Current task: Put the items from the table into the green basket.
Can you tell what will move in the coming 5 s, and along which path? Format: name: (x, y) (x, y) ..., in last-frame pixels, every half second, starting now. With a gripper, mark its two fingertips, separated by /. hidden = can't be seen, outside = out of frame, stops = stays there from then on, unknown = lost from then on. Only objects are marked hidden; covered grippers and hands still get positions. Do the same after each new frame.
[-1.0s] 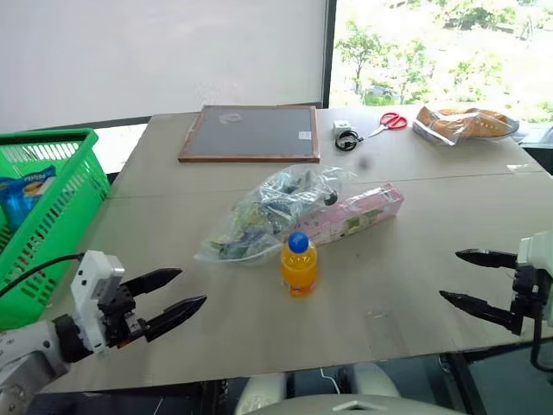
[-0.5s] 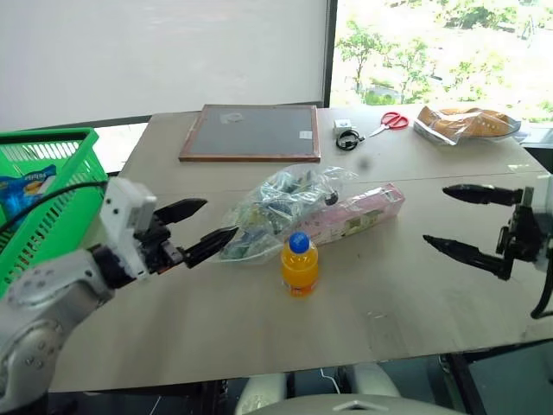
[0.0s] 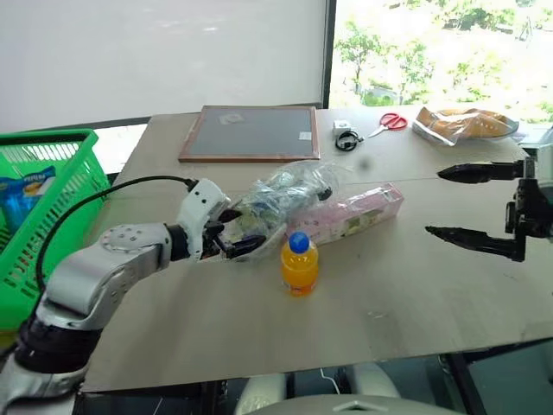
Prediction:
clear plastic bag of items: (273, 211) (280, 207) (277, 202) (171, 138) (175, 172) (178, 207) (171, 209) (163, 214) (155, 220) (162, 211) (170, 203)
orange drink bottle with blue cap: (299, 265) (299, 265) (299, 265) (299, 265) (302, 265) (306, 265) (299, 265) (294, 265) (290, 258) (109, 91) (3, 160)
long pink box: (343, 217) (343, 217) (343, 217) (343, 217) (346, 218) (350, 219) (342, 218) (336, 218) (329, 217) (331, 214) (343, 216)
left gripper: (242, 213)/(266, 238) (259, 220)/(265, 223) (256, 208)/(261, 211) (156, 112)/(162, 116) (177, 173)/(189, 180) (197, 233)/(216, 245) (264, 246)/(277, 279) (289, 251)/(301, 287) (287, 252)/(300, 278) (100, 102)/(140, 105) (0, 105)/(4, 109)
right gripper: (436, 174)/(424, 227) (425, 176)/(416, 229) (416, 176)/(407, 229) (390, 141)/(378, 196) (383, 148)/(371, 200) (377, 155)/(364, 204) (426, 216)/(421, 266) (430, 229)/(425, 283) (425, 231)/(421, 284) (308, 120)/(294, 168) (246, 95)/(229, 144)

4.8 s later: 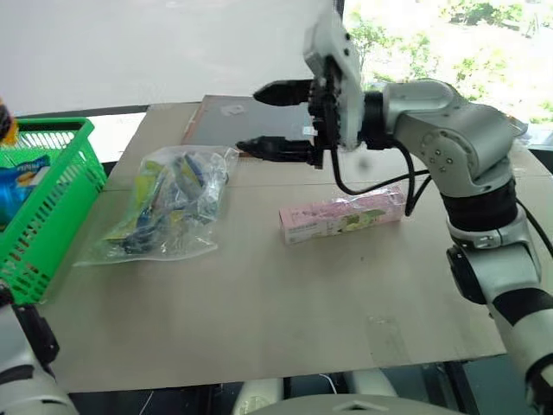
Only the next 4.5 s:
clear plastic bag of items: (169, 205) (171, 201) (164, 210) (135, 230) (128, 235) (123, 239) (125, 236) (150, 220) (169, 208) (175, 205)
orange drink bottle with blue cap: (2, 128) (4, 207) hidden hidden hidden hidden hidden hidden hidden hidden
long pink box: (341, 215) (346, 217) (336, 215) (315, 215) (306, 210) (296, 202) (238, 151) (82, 135) (1, 178) (9, 201)
left gripper: (0, 105)/(4, 109) outside (278, 189)/(296, 214) (309, 188)/(321, 216) (304, 190)/(312, 214) (296, 189)/(302, 210) (233, 146)/(250, 163) outside outside (0, 108)/(5, 124)
right gripper: (252, 95)/(236, 144) (238, 95)/(219, 144) (347, 155)/(328, 195) (418, 204)/(397, 245) (419, 204)/(396, 244) (417, 202)/(394, 243) (384, 171)/(364, 217) (290, 124)/(274, 177) (232, 109)/(215, 163) (241, 115)/(223, 165)

